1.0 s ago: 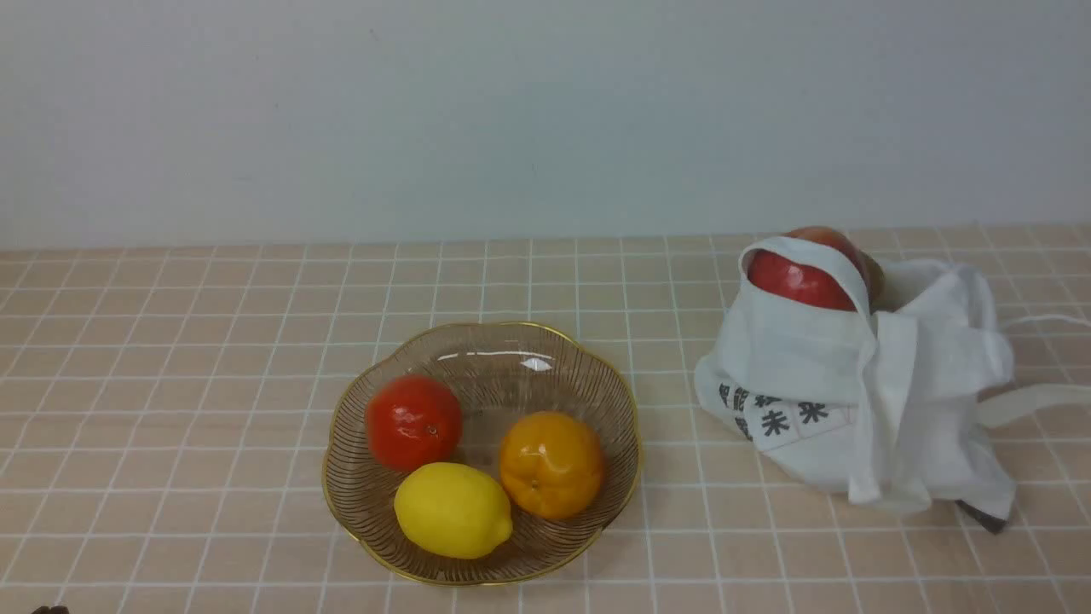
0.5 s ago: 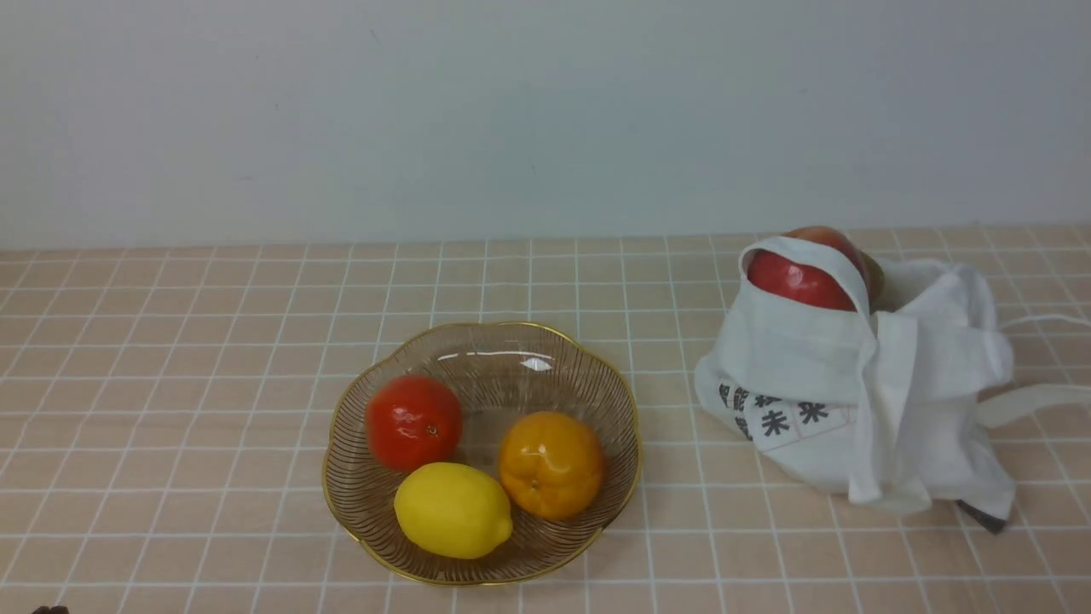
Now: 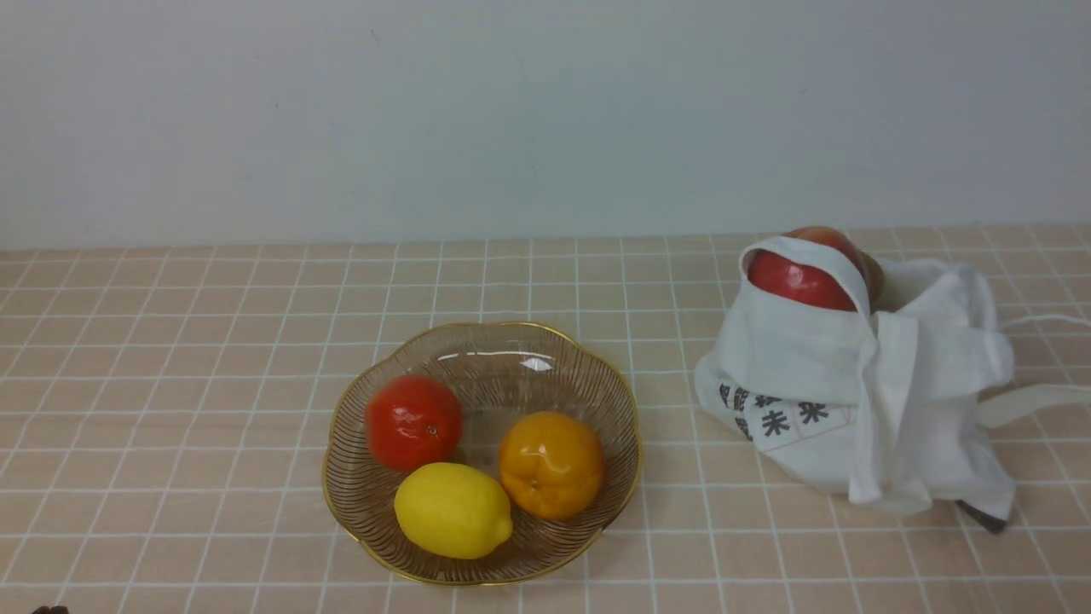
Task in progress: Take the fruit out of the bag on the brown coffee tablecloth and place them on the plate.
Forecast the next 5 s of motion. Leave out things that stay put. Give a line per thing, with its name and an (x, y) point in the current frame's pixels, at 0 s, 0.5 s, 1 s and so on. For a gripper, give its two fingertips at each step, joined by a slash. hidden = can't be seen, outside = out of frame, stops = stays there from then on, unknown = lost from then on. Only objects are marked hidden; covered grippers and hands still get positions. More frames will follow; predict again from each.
small brown fruit: (854, 281) (854, 281) (854, 281) (854, 281) (854, 281) (854, 281) (854, 281) (860, 261) (891, 161) (850, 113) (573, 264)
robot's right gripper: outside outside outside outside (921, 167)/(921, 167) (874, 217)/(894, 220) (816, 250)/(886, 262) (816, 267)/(863, 271) (835, 226)/(885, 229) (852, 26)/(908, 32) (517, 292)/(566, 272)

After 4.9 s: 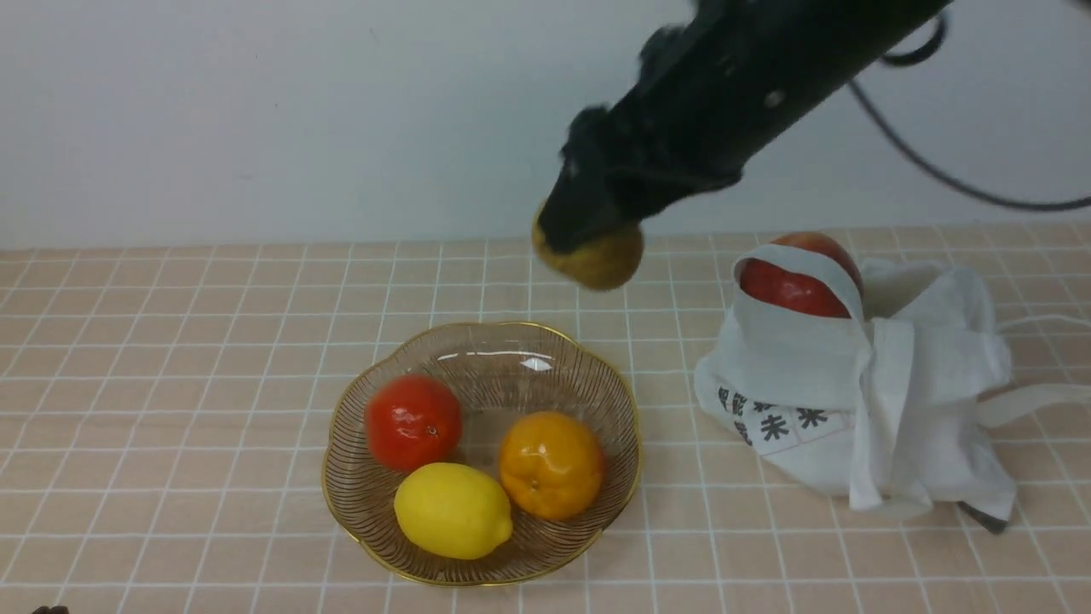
small brown fruit: (588, 242) (515, 353) (506, 399) stops
robot's right gripper: (554, 236)/(604, 217) (484, 346)/(530, 329) (500, 337)/(569, 301) outside outside outside outside outside outside outside outside

